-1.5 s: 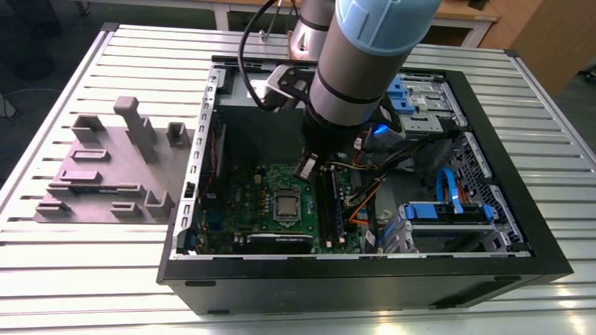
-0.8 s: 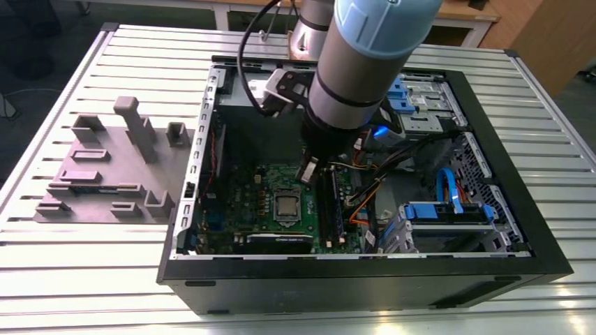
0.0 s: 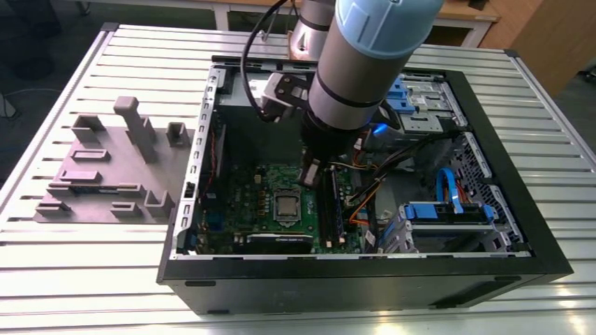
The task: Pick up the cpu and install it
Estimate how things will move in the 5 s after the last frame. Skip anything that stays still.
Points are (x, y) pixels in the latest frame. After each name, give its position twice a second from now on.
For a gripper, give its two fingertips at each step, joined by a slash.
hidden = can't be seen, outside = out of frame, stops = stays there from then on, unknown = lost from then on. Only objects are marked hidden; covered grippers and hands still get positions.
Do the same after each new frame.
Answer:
gripper: (309, 178)/(308, 178) (309, 179)/(309, 179) (309, 181)/(309, 181) (308, 183)/(308, 183) (308, 185)/(308, 185) (308, 187)/(308, 187) (308, 189)/(308, 189) (307, 192)/(307, 192) (307, 195)/(307, 195) (307, 198)/(307, 198) (307, 200)/(307, 200)

